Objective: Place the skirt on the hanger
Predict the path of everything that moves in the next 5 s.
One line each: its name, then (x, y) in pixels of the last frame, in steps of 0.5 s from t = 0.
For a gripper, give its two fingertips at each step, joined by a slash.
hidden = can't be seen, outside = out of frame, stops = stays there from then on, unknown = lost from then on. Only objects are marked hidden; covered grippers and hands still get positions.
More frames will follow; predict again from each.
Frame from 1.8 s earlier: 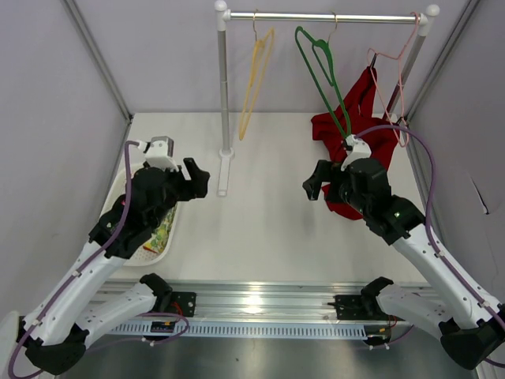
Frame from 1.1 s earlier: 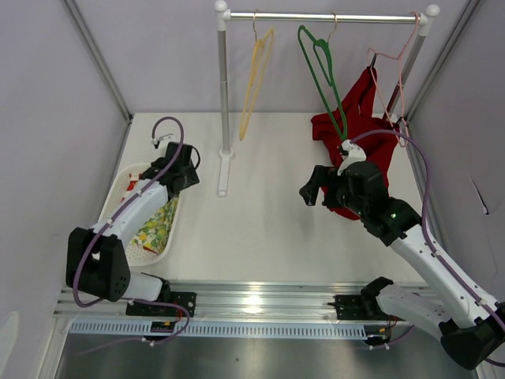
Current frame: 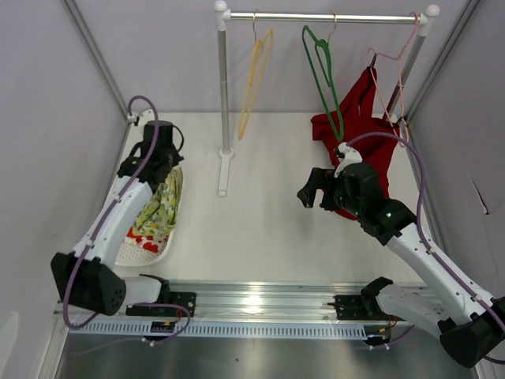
lemon-print skirt: (158, 201) (166, 169) (209, 197) (226, 240) (234, 247) (234, 247) (234, 249) (241, 247) (267, 238) (275, 240) (279, 244)
green hanger: (324, 77) (324, 78) (323, 78) (324, 79) (323, 78) (323, 78) (323, 78) (325, 80) (332, 85) (329, 84) (323, 79)
robot's left gripper: (170, 155)/(170, 155) (180, 119)/(180, 119) (240, 158)/(240, 158) (277, 227)/(283, 231) (235, 213)/(252, 214) (214, 239)/(216, 238) (216, 245)/(216, 245) (218, 246)/(218, 246) (226, 240)/(226, 240) (221, 215)/(237, 213) (220, 196)/(233, 194)
robot's right gripper: (299, 193)/(324, 193) (296, 188)/(322, 187) (303, 180)/(330, 180) (305, 186)/(332, 187) (278, 213)/(303, 211) (258, 238)/(278, 234) (251, 234)/(263, 232) (268, 222)/(268, 222) (303, 192)/(303, 192) (317, 191)/(317, 191) (317, 211)/(317, 211)

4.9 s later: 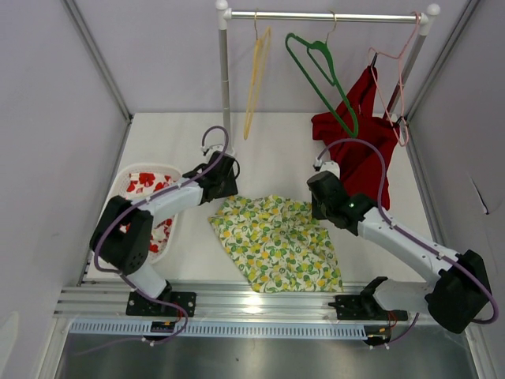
lemon-print skirt: (279, 244) (279, 246) (279, 246) (282, 245) (284, 243) (286, 206) (284, 172) (280, 158) (276, 146) (268, 181) (265, 209)
robot's left gripper: (221, 192)/(233, 190) (227, 202)/(240, 200) (236, 189)/(249, 189) (238, 192)/(251, 193) (247, 195)/(247, 195) (240, 146)/(240, 146) (238, 120)/(238, 120) (237, 142)/(237, 142) (231, 107)/(231, 107) (224, 191)/(224, 191) (205, 213)/(214, 210)
robot's right gripper: (317, 208)/(317, 208) (322, 225)/(322, 225) (324, 226)/(324, 226) (328, 224)/(328, 224) (329, 220)/(329, 220) (339, 180)/(339, 180) (349, 137)/(349, 137) (347, 148)/(347, 148) (348, 114)/(348, 114) (320, 199)/(320, 199) (305, 229)/(321, 233)

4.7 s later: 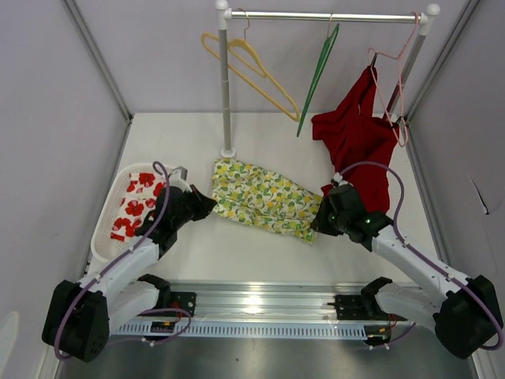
lemon-print skirt: (264, 200) (265, 215) stops
green hanger: (320, 73) (322, 81) (323, 79) (324, 78) (325, 78) (324, 79) (333, 77) (337, 90) (321, 166) (280, 229) (263, 250)
robot's left gripper: (215, 202)/(215, 202) (198, 209)/(210, 204) (198, 200)/(211, 196) (201, 195)/(214, 193) (202, 196)/(216, 193) (204, 196)/(216, 194) (203, 195)/(216, 193) (204, 192)/(217, 190) (205, 190)/(218, 188) (209, 202)/(219, 202) (213, 221)/(221, 220)
robot's right gripper: (312, 225)/(316, 226) (307, 216)/(326, 220) (329, 113)/(349, 120) (320, 56)/(342, 60) (322, 52)/(331, 53) (328, 51)/(328, 51) (338, 44)/(338, 44) (343, 60)/(343, 60) (331, 133)/(331, 133) (270, 208)/(270, 208) (248, 222)/(248, 222)

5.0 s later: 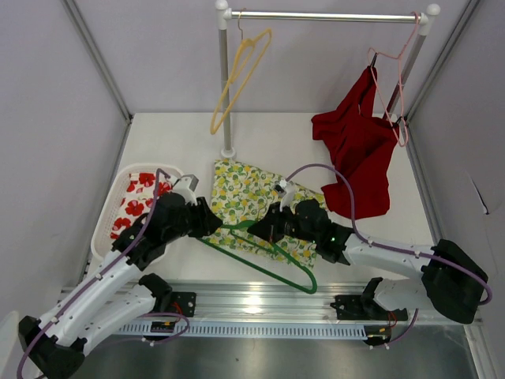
robot's left gripper: (214, 222)/(222, 222) (210, 235)/(220, 234) (200, 244)/(213, 241) (202, 243)/(216, 239) (204, 240)/(216, 237) (207, 239)/(218, 237) (214, 231)/(214, 231) (201, 234)/(201, 234) (197, 238)/(197, 238) (204, 239)/(217, 236) (232, 245)/(248, 249)
robot's right gripper: (249, 228)/(249, 228) (250, 238)/(250, 238) (247, 236)/(247, 236) (248, 233)/(248, 233) (249, 232)/(249, 232) (250, 233)/(250, 233) (251, 232)/(251, 232) (261, 227)/(261, 227) (271, 231)/(271, 231) stops

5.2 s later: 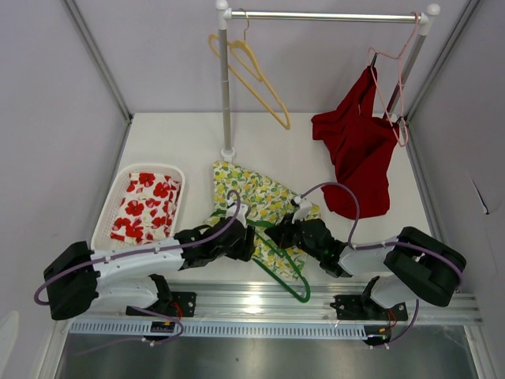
robot's left gripper: (238, 244)/(254, 249) (250, 247)/(264, 254) (260, 250)/(260, 250) (256, 246)/(256, 246) (254, 248)/(257, 249) (274, 261)/(282, 269) (286, 265)/(295, 278) (287, 264)/(296, 277) (295, 268)/(296, 269) (291, 269)/(291, 269) (290, 260)/(290, 260)

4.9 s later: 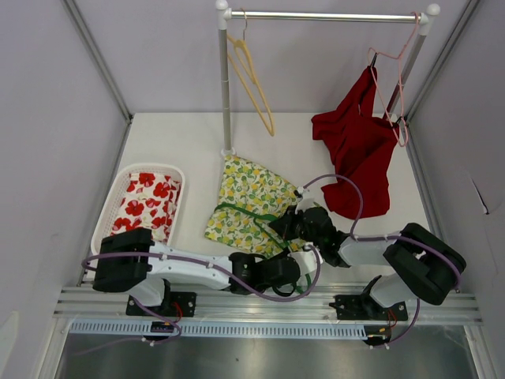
green hanger: (267, 242) (264, 241) (263, 240) (262, 239) (264, 240) (265, 241) (266, 241) (265, 240) (262, 239) (261, 238) (268, 232)
robot's left gripper: (290, 263)/(290, 263) (287, 260)/(287, 260) (290, 238)/(290, 238) (281, 259)/(286, 267) (291, 264)/(297, 275) (295, 268)/(302, 280) (300, 273)/(300, 273) (296, 266)/(296, 266) (291, 265)/(291, 265) (291, 263)/(291, 263) (283, 281)/(283, 281)
robot's right gripper: (272, 224)/(272, 224) (269, 223)/(269, 223) (269, 222)/(269, 222) (267, 223)/(267, 223) (270, 223)/(270, 223) (270, 224)/(270, 224) (271, 224)/(271, 224) (270, 223)/(270, 223) (268, 221)/(268, 221) (268, 221)/(268, 221) (275, 213)/(275, 213)

